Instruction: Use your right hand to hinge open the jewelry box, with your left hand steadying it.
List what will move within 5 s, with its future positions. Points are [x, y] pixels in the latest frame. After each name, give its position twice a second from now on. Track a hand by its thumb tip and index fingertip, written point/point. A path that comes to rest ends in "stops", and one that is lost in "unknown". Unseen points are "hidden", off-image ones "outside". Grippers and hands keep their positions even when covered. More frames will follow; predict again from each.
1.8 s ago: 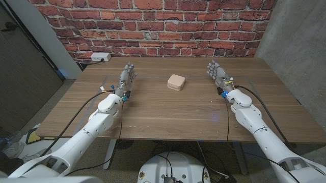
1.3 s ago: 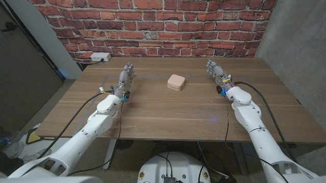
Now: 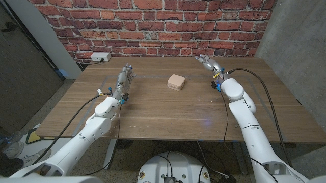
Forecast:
right robot hand: [195, 57]/[200, 55] [189, 58]/[194, 54] [182, 60]/[189, 54] [177, 62]/[183, 54] [172, 66]/[179, 56] [168, 70]/[175, 58] [166, 75]/[173, 61] [168, 80]/[172, 64] [169, 84]/[171, 68] [170, 86]/[170, 71] [171, 89]/[169, 73]

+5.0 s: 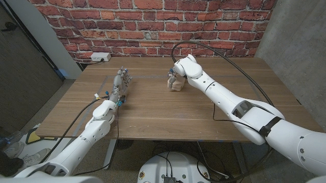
pink jewelry box: [176, 83] [177, 83] [178, 83] [177, 83] [177, 83] [175, 81] [174, 76] [172, 72] [169, 69] [165, 66] [163, 64]
left robot hand: [123, 67]/[126, 69] [123, 66]/[127, 69] [123, 66]/[127, 68] [123, 65]/[127, 68] [123, 65]/[127, 68] [123, 65]/[127, 67] [123, 65]/[127, 67] [126, 63]/[129, 65] [129, 63]/[132, 65] [135, 62]/[137, 64] [142, 61]/[140, 60]
right robot hand: [171, 89]/[169, 73] [173, 90]/[170, 74] [175, 90]/[170, 75] [175, 90]/[170, 74] [174, 90]/[170, 73] [172, 88]/[168, 70] [169, 83]/[167, 67] [168, 77]/[166, 64] [166, 73]/[163, 62] [161, 71]/[159, 58] [159, 70]/[158, 56]

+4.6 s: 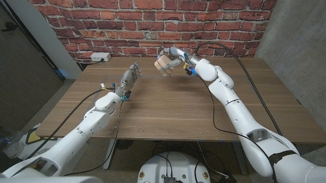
left robot hand: [137, 62]/[138, 64] [143, 61]/[141, 59] [149, 63]/[146, 56] [155, 66]/[151, 53] [158, 65]/[154, 53] [159, 64]/[156, 53] [161, 63]/[157, 53] stops
right robot hand: [160, 70]/[158, 57] [159, 69]/[158, 55] [159, 68]/[157, 54] [159, 67]/[157, 54] [160, 66]/[158, 53] [162, 65]/[158, 53] [163, 64]/[158, 53] stops

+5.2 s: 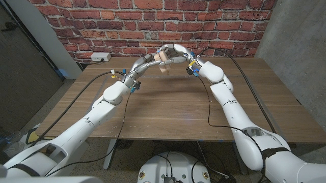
pink jewelry box: [163, 62] [163, 61] [165, 59] [166, 57] [169, 55] [171, 52] [174, 51] [179, 49] [182, 48] [184, 47] [186, 47]
left robot hand: [161, 62]/[157, 52] [161, 61]/[157, 52] [162, 61]/[157, 52] [162, 61]/[157, 52] [162, 60]/[156, 51] [161, 59]/[155, 52] [158, 57]/[156, 52] [158, 53]/[158, 49] [157, 53]/[157, 50] [155, 51]/[154, 49] [152, 50]/[149, 48]
right robot hand: [164, 63]/[158, 51] [164, 62]/[159, 50] [164, 58]/[162, 47] [166, 55]/[165, 44] [169, 51]/[170, 40] [174, 47]/[175, 37] [180, 42]/[182, 35] [186, 40]/[189, 34] [190, 39]/[193, 34] [193, 39]/[196, 34] [195, 40]/[198, 34]

